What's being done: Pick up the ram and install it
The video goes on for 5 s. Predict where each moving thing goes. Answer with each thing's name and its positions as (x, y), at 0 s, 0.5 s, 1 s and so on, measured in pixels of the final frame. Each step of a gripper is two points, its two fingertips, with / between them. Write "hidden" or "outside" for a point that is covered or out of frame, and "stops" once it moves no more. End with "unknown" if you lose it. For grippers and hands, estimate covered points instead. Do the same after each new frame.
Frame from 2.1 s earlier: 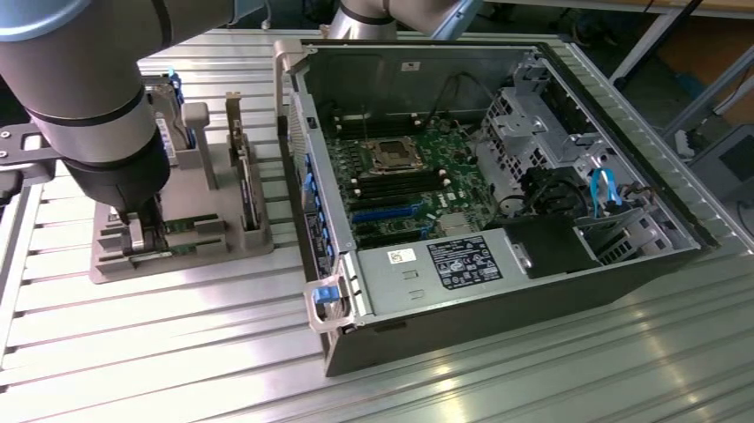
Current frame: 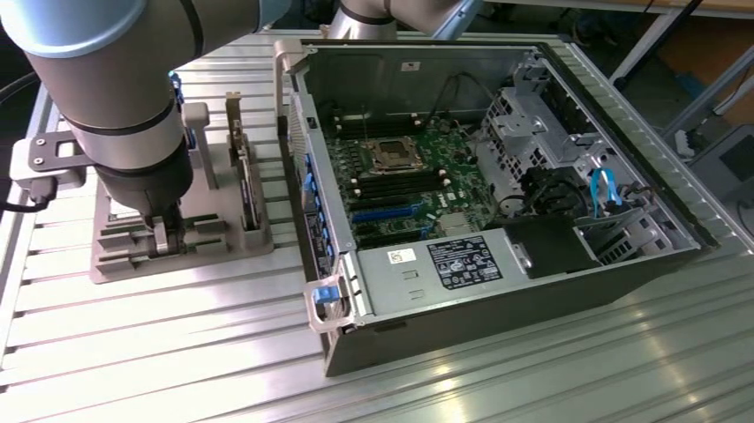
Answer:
black two-finger gripper: (174, 254)/(171, 230) (176, 254)/(172, 231) (177, 256)/(173, 234) (179, 253)/(176, 239) (179, 250)/(178, 244) stops

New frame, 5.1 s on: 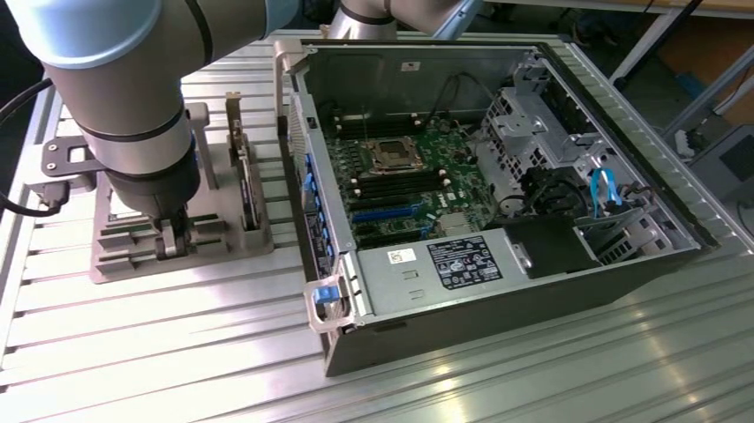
green RAM stick: (163, 253) (163, 253) (163, 253) (163, 253) (162, 252) (162, 250) (161, 248) (159, 246) (156, 240) (153, 235) (150, 228)
black two-finger gripper: (180, 251)/(179, 246) (180, 251)/(179, 246) (180, 251)/(179, 246) (180, 251)/(179, 246) (180, 251)/(179, 245) (179, 249)/(178, 243) (178, 247)/(177, 241) (177, 243)/(176, 237) (175, 237)/(173, 231) (172, 231)/(171, 225) (170, 223)/(168, 217)

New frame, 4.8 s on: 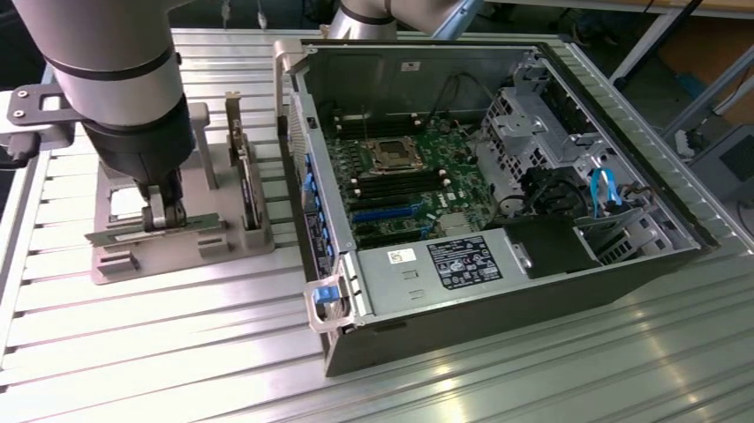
green RAM stick: (152, 231) (148, 222) (143, 213) (138, 204) (133, 195) (128, 186) (123, 178) (120, 172) (116, 165) (113, 159) (112, 157)
black two-finger gripper: (171, 227)/(170, 221) (168, 216)/(167, 211) (165, 206)/(164, 201) (161, 197)/(160, 191) (158, 187)/(156, 181) (154, 177)/(153, 172) (151, 169)/(150, 163) (148, 162)/(148, 156) (146, 154)/(145, 148) (143, 147)/(143, 141) (143, 146)/(143, 140)

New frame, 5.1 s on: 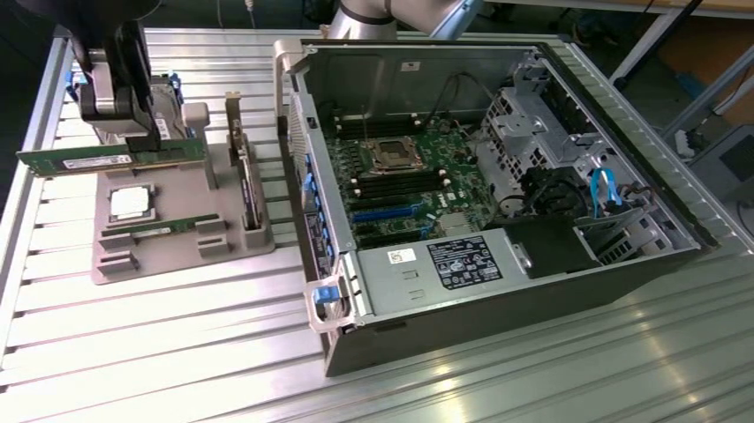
green RAM stick: (112, 157) (127, 156) (145, 154) (164, 153) (184, 151) (205, 150) (227, 148) (244, 147) (261, 146) (277, 145) (292, 144)
black two-finger gripper: (144, 146)/(144, 140) (158, 145)/(158, 139) (175, 144)/(175, 138) (193, 142)/(193, 136) (214, 141)/(214, 135) (235, 139)/(235, 133) (257, 138)/(256, 132) (275, 137)/(273, 131) (291, 136)/(290, 130) (307, 135)/(306, 130) (322, 135)/(321, 129)

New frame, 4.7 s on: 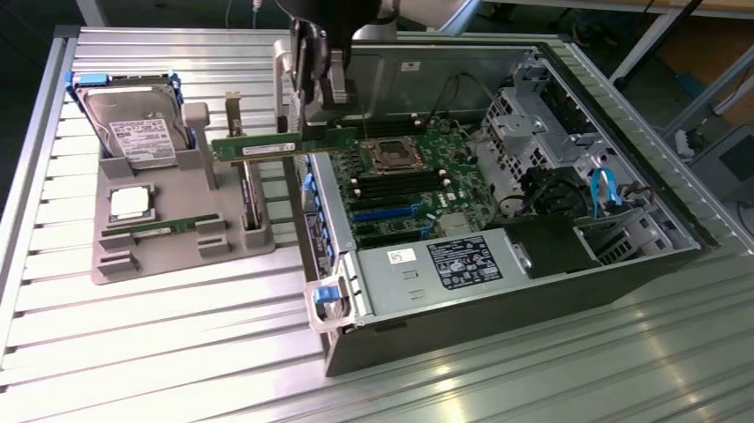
green RAM stick: (284, 145) (298, 144) (313, 143) (330, 142) (346, 140) (371, 138) (392, 137) (411, 135) (429, 133) (439, 133) (441, 132)
black two-finger gripper: (313, 135)/(312, 129) (327, 134)/(326, 129) (342, 133)/(341, 128) (359, 132)/(357, 126) (375, 130)/(373, 125) (398, 129)/(396, 123) (420, 128)/(417, 122) (438, 126)/(436, 120) (457, 125)/(454, 119) (467, 125)/(465, 119) (470, 124)/(467, 118)

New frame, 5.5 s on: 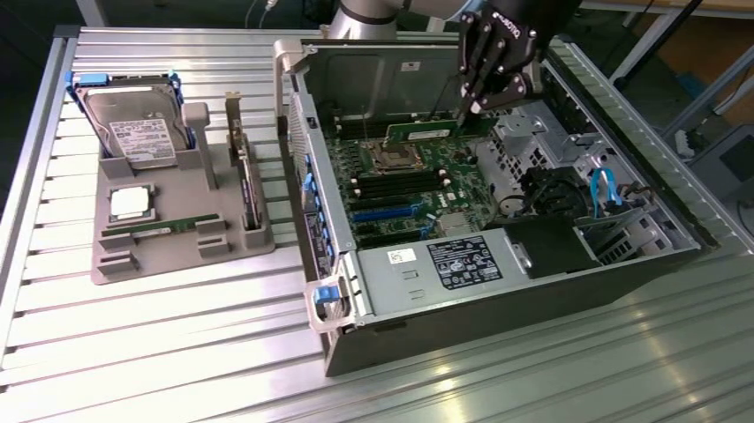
green RAM stick: (441, 129) (436, 121) (432, 114) (429, 106) (425, 99) (422, 94) (421, 94) (418, 100) (416, 106) stops
black two-finger gripper: (469, 121)/(467, 115) (464, 113)/(461, 107) (459, 105)/(457, 99) (455, 98)/(453, 92) (451, 90)/(449, 85) (448, 84)/(446, 80) (447, 84)/(444, 79) (443, 90)/(441, 86) (440, 98)/(438, 93) stops

